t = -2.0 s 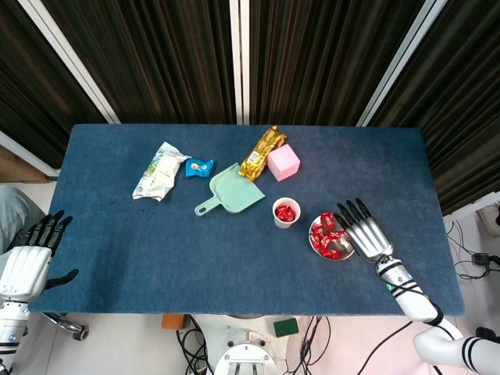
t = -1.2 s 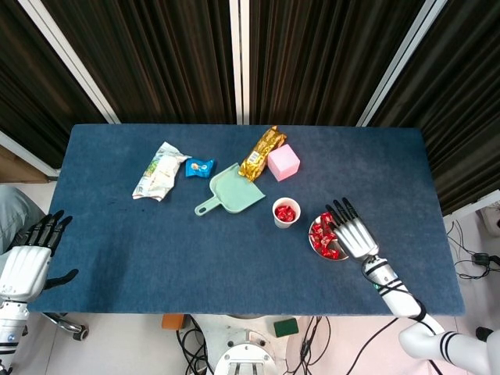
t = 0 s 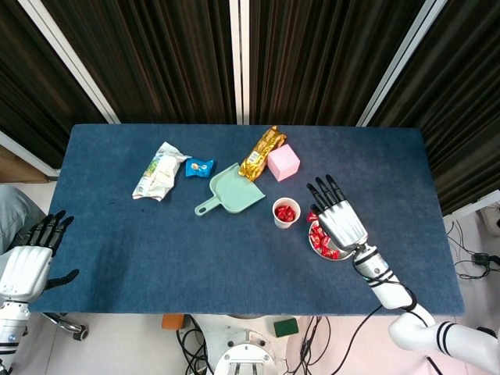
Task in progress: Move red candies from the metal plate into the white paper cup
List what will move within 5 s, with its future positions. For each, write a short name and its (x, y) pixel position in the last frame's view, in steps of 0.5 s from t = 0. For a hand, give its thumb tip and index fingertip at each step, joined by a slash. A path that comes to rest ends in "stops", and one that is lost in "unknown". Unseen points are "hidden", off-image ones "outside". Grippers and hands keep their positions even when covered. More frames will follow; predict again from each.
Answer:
red wrapped candy: (312, 216) (288, 212) stops
red wrapped candy: (326, 241) hidden (326, 241) (326, 241) (325, 240) (326, 236) (313, 222) (290, 212) (286, 212) stops
right robot hand: (316, 216)/(312, 206) (292, 211)/(284, 200) (330, 223)/(317, 197) (335, 231)/(327, 211) (330, 236)/(324, 224) (330, 235)/(324, 224) (318, 222)/(313, 209) (297, 211)/(290, 199) (307, 217)/(295, 196) (328, 227)/(319, 214) (325, 238)/(317, 220)

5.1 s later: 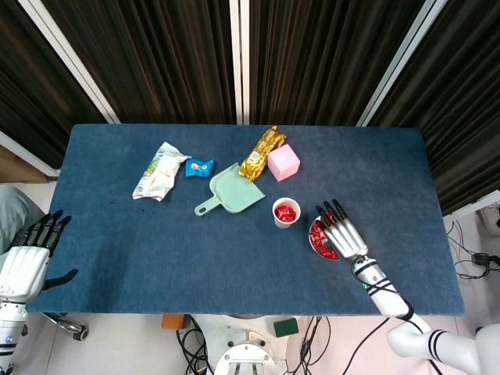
red wrapped candy: (317, 229) (321, 234) (328, 230) (313, 208) (286, 206) stops
right robot hand: (323, 241)/(316, 221) (325, 238)/(318, 225) (331, 235)/(323, 221) (316, 212)/(308, 195) (291, 209)/(282, 189) (328, 216)/(314, 185) (344, 227)/(333, 202) (337, 230)/(329, 209) (333, 230)/(327, 210) (333, 230)/(327, 210) (328, 224)/(321, 205)

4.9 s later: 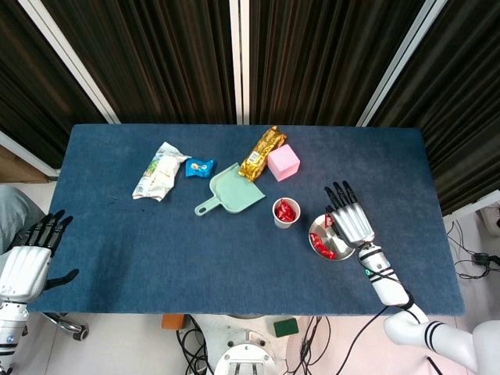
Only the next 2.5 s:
red wrapped candy: (329, 220) (304, 210) (292, 207) stops
right robot hand: (334, 226)/(327, 207) (308, 215)/(300, 196) (296, 211)/(288, 193) (301, 212)/(288, 186) (341, 222)/(330, 186) (409, 245)/(414, 204)

